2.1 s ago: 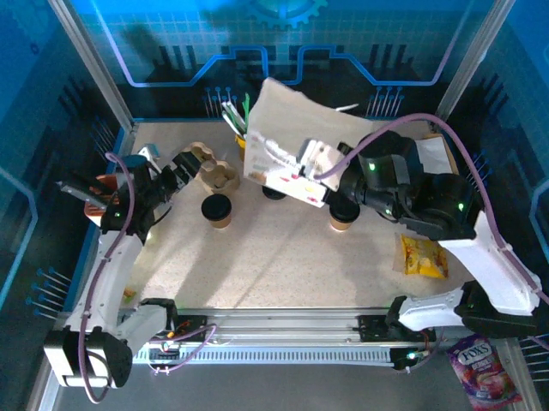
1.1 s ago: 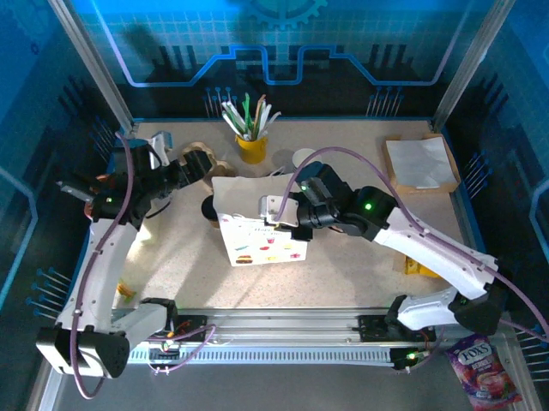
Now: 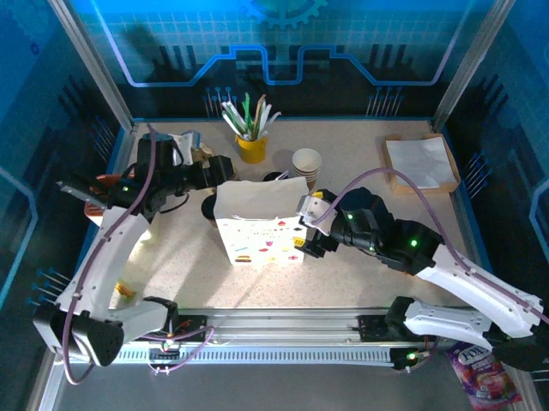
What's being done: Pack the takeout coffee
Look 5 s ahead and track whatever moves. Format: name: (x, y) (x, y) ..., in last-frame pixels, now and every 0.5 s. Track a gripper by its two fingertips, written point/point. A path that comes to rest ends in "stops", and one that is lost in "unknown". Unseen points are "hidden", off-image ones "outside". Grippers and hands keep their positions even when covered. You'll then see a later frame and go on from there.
white printed paper bag: (262, 222) (262, 220) (268, 211) (269, 210) (269, 210) (268, 209) (269, 206) stops
robot's left gripper: (208, 173)/(232, 167) (227, 176)/(248, 171) (232, 179)/(252, 175) (222, 176)/(245, 174) (240, 174)/(258, 178) (253, 179)/(262, 183) (259, 176)/(264, 178) (261, 171)/(272, 175) (246, 145)/(270, 152) (190, 143)/(215, 138) (187, 175)/(214, 170)
robot's right gripper: (296, 236)/(309, 203) (298, 219)/(319, 193) (308, 202)/(332, 183) (316, 197)/(342, 181) (321, 195)/(347, 180) (322, 195)/(347, 181) (322, 194)/(347, 181) (322, 194)/(348, 181) (323, 191)/(349, 178) (322, 184)/(349, 172) (324, 181)/(350, 170)

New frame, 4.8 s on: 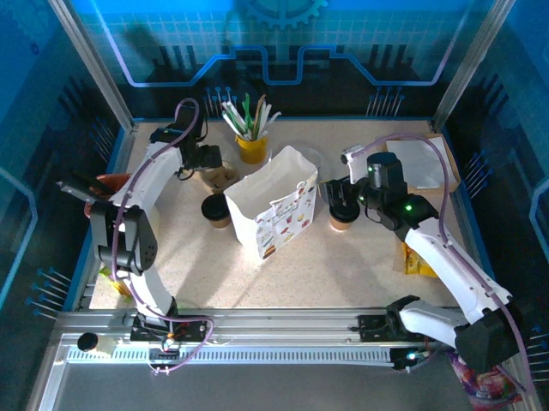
brown pulp cup carrier: (210, 168) (210, 168) (210, 168) (206, 169) (201, 170) stops
stack of brown pulp cup carriers: (211, 170) (211, 170) (211, 170) (207, 171) (201, 173) stops
robot's left gripper: (187, 167)/(214, 162) (190, 180)/(216, 176) (187, 182)/(212, 179) (182, 183)/(206, 179) (167, 184)/(190, 179) (166, 176)/(188, 170) (191, 169)/(206, 166) (191, 169)/(205, 167) stops

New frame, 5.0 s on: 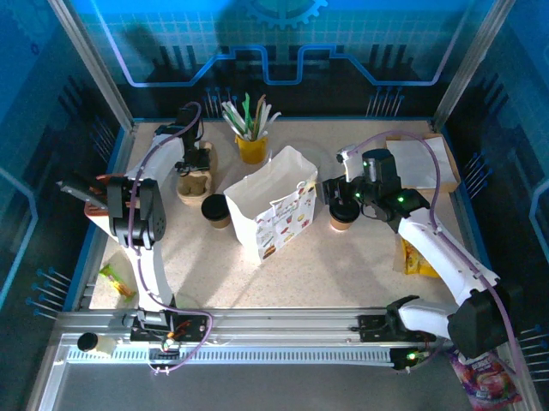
brown pulp cup carrier: (197, 171) (197, 171) (197, 171) (197, 170) (197, 169) (196, 166) (192, 156) (189, 147) (202, 145) (220, 146) (243, 148)
robot's left gripper: (190, 170)/(203, 169) (189, 170)/(202, 169) (190, 171)/(202, 170) (191, 170)/(201, 169) (192, 170)/(201, 169) (192, 168)/(200, 167) (190, 163)/(198, 162) (183, 149)/(191, 148) (180, 136)/(190, 136) (210, 142)/(220, 144) (237, 151)/(246, 154)
robot's right gripper: (319, 185)/(344, 175) (319, 185)/(344, 175) (319, 185)/(344, 175) (319, 185)/(344, 175) (319, 185)/(344, 175) (319, 185)/(344, 175) (319, 186)/(344, 176) (324, 181)/(351, 171) (335, 161)/(363, 154) (304, 156)/(320, 149) (300, 159)/(306, 155)

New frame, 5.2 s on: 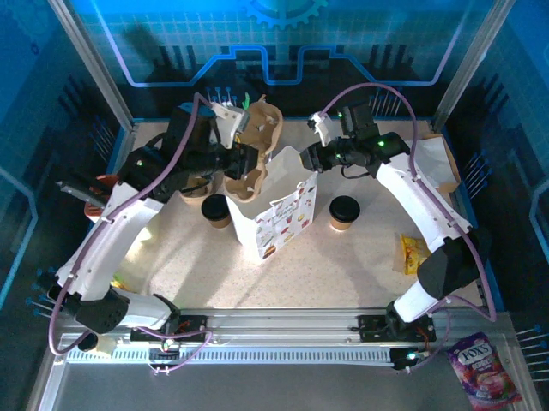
brown pulp cup carrier: (254, 150) (265, 153) (269, 154) (270, 156) (272, 160) (272, 164) (270, 167) stops
robot's left gripper: (249, 152)/(257, 155) (262, 154)/(269, 157) (265, 154)/(272, 157) (266, 155)/(273, 158) (269, 161)/(276, 165) (268, 162)/(275, 166) (267, 168)/(273, 173) (270, 170)/(276, 175) (270, 170)/(276, 175) (270, 169)/(276, 174) (272, 166)/(278, 171)

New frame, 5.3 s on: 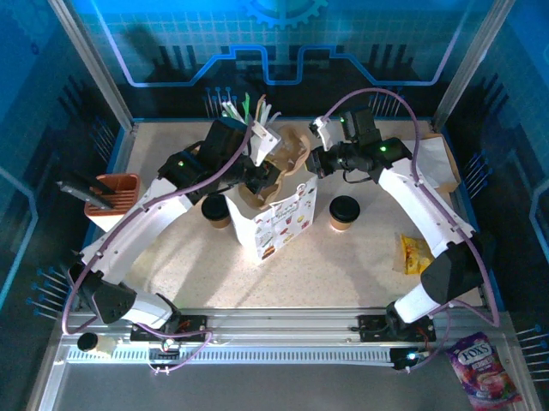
brown pulp cup carrier: (274, 168) (272, 171) (272, 173) (272, 177) (271, 182) (271, 187) (271, 189) (272, 190) (272, 192) stops
robot's left gripper: (272, 167)/(278, 172) (271, 171)/(277, 176) (270, 171)/(276, 177) (269, 175)/(275, 181) (270, 180)/(276, 186) (270, 184)/(275, 190) (269, 187)/(274, 193) (268, 191)/(274, 196) (269, 193)/(274, 199) (269, 197)/(274, 203) (269, 202)/(274, 207)

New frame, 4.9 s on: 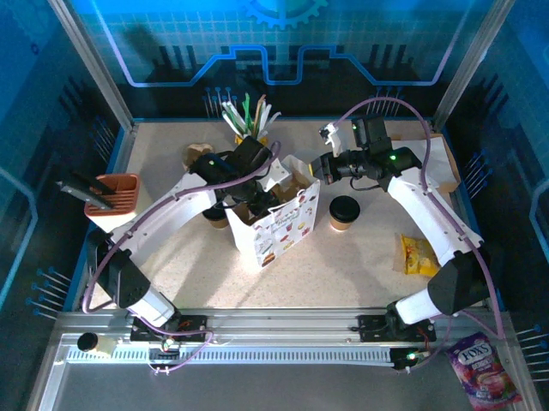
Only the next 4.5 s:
brown pulp cup carrier: (272, 196) (273, 198) (273, 201) (271, 201) (272, 202) (272, 205) (272, 210) (272, 215) hidden hidden
robot's left gripper: (269, 202)/(274, 207) (269, 204)/(274, 209) (268, 205)/(273, 211) (266, 203)/(271, 209) (266, 207)/(271, 213) (266, 211)/(271, 217) (268, 221)/(273, 227) (269, 230)/(275, 236) (267, 240)/(275, 247) (268, 239)/(279, 249)
robot's right gripper: (309, 168)/(310, 168) (310, 170)/(311, 170) (311, 173)/(312, 173) (311, 173)/(312, 173) (311, 173)/(312, 173) (311, 174)/(312, 173) (309, 177)/(314, 175) (314, 172)/(324, 168) (318, 173)/(330, 168) (317, 174)/(330, 169)

